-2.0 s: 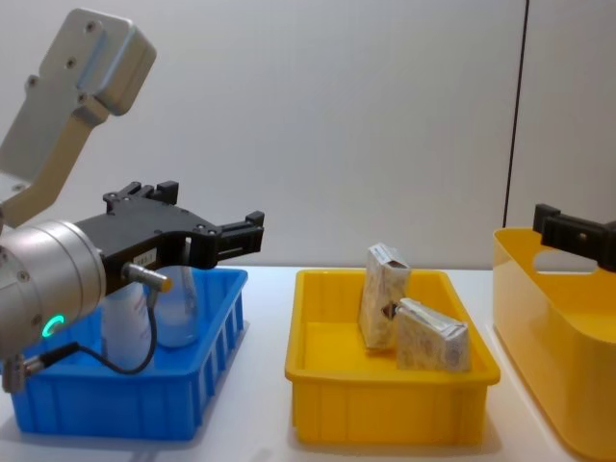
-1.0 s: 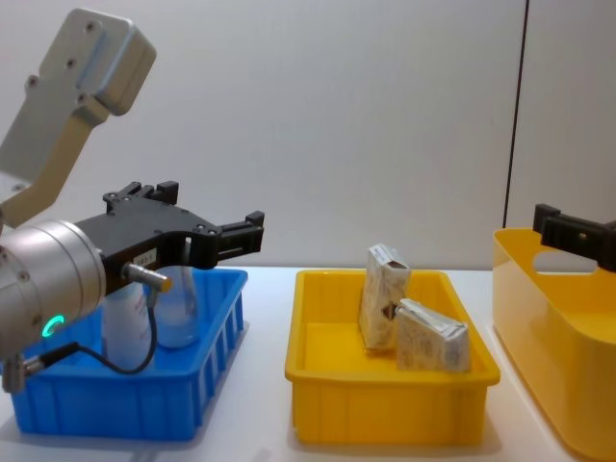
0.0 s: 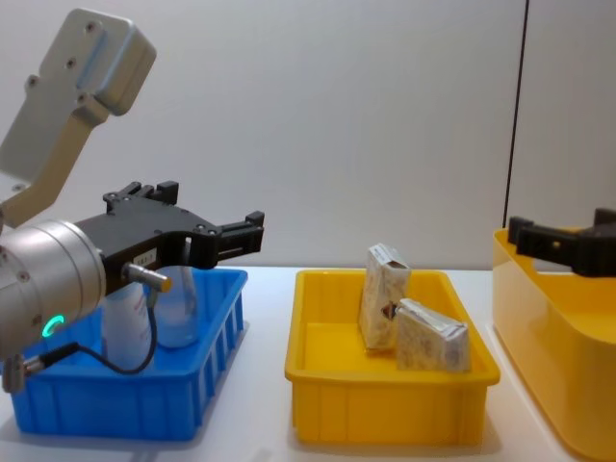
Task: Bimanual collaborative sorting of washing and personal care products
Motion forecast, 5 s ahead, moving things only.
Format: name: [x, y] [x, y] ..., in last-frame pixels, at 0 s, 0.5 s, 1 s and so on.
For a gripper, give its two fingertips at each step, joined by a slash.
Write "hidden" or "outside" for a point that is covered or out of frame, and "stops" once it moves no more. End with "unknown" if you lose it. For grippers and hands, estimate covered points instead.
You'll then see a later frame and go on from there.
white patterned tissue pack: [432, 341] [432, 341] [432, 341] [432, 341] [429, 340] [426, 339] [431, 317] [449, 264] [480, 210] [549, 186] [583, 223]
right gripper: [515, 228]/[601, 218] [467, 274]/[538, 267] [430, 311]/[489, 304] [409, 337]/[462, 323] [412, 340]/[452, 327] [421, 337]/[446, 327] [434, 312]/[452, 304] [454, 253]/[473, 245] [487, 194]/[509, 187] [547, 156]/[569, 151] outside

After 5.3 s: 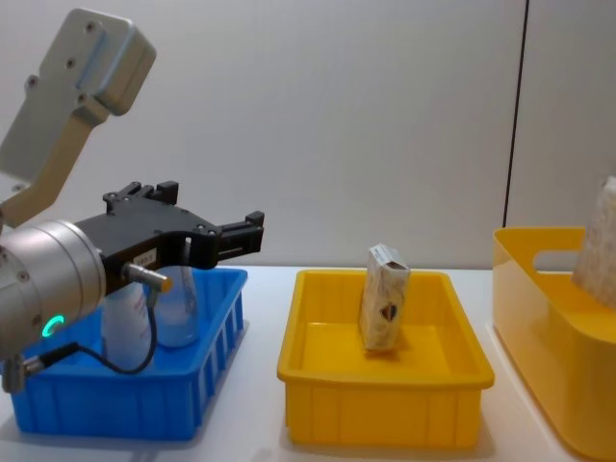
white patterned tissue pack: [603, 245] [595, 278] [587, 311] [582, 330] stops
blue and white tube with red logo: [126, 296] [126, 296] [126, 296] [126, 296] [126, 296] [126, 296] [126, 296] [126, 296] [126, 296] [121, 296] [114, 296]
left gripper: [169, 191]/[256, 222] [169, 191]/[256, 222] [169, 191]/[256, 222] [162, 191]/[250, 223] [127, 200]/[218, 232] [80, 226]/[174, 254] [55, 257]/[150, 283] [65, 271]/[156, 293] [73, 275]/[161, 296] [86, 286]/[153, 302] [100, 298]/[141, 309]

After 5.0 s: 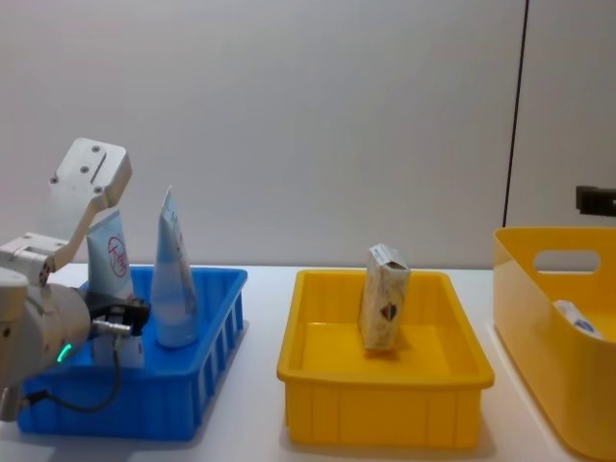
blue and white tube with red logo: [114, 296] [115, 261] [116, 225] [116, 189] [159, 159] [234, 134] [322, 117] [371, 111] [389, 109] [395, 109] [396, 109]
left gripper: [100, 298]/[141, 309] [99, 260]/[140, 269] [99, 221]/[139, 228] [98, 183]/[138, 188] [140, 154]/[181, 160] [213, 129]/[257, 136] [299, 110]/[345, 118] [348, 103]/[395, 110] [367, 101]/[413, 109] [372, 100]/[419, 108] [374, 100]/[420, 108]
right gripper: [581, 196]/[614, 192] [581, 196]/[614, 192] [581, 196]/[614, 192] [581, 196]/[614, 192] [581, 196]/[614, 192] [581, 196]/[614, 192] [581, 196]/[614, 192] [579, 197]/[614, 192] [557, 204]/[604, 193] [508, 219]/[576, 196] [481, 223]/[547, 191]

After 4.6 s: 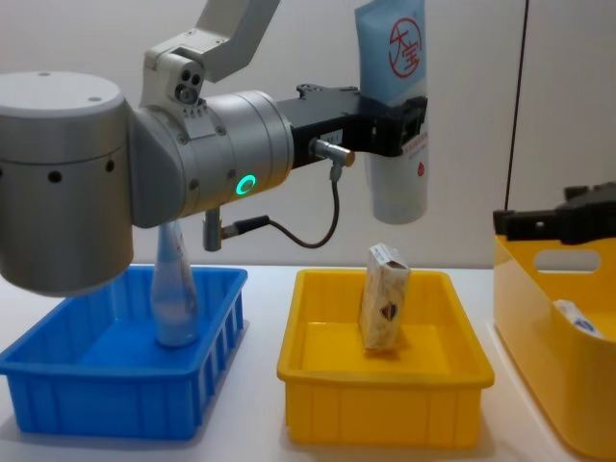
blue and white tube with red logo: [396, 109] [396, 109] [396, 109] [397, 109] [397, 109] [397, 109] [397, 109] [397, 107] [399, 99] [416, 90] [464, 79]
left gripper: [373, 100]/[420, 108] [374, 100]/[420, 108] [375, 100]/[421, 108] [375, 100]/[422, 108] [375, 100]/[422, 108] [375, 100]/[422, 108] [375, 100]/[422, 108] [375, 100]/[424, 108] [370, 96]/[434, 110] [362, 89]/[448, 115] [361, 89]/[450, 115]
right gripper: [499, 221]/[570, 196] [476, 224]/[542, 190] [454, 227]/[514, 184] [431, 229]/[486, 178] [412, 224]/[465, 174] [393, 219]/[445, 170] [377, 213]/[426, 167] [365, 204]/[409, 168] [366, 191]/[409, 157] [382, 179]/[427, 145] [425, 161]/[475, 132]

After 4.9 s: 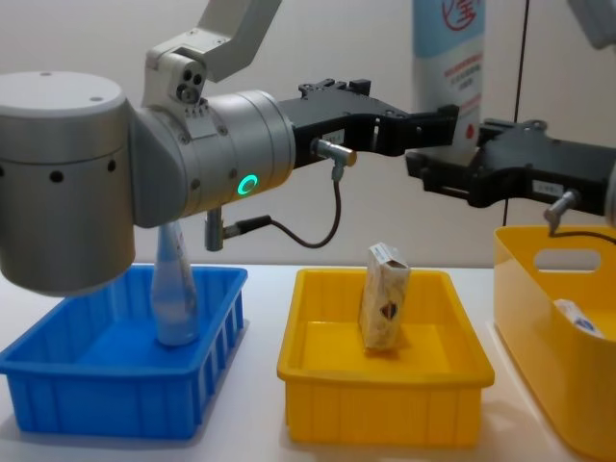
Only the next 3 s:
blue and white tube with red logo: [448, 80] [529, 74] [599, 77] hidden hidden [599, 333] [602, 334]
right gripper: [411, 164]/[459, 133] [482, 150]/[537, 129] [561, 156]/[614, 140] outside [614, 224]/[614, 212] [610, 221]/[614, 208] [613, 216]/[614, 202]

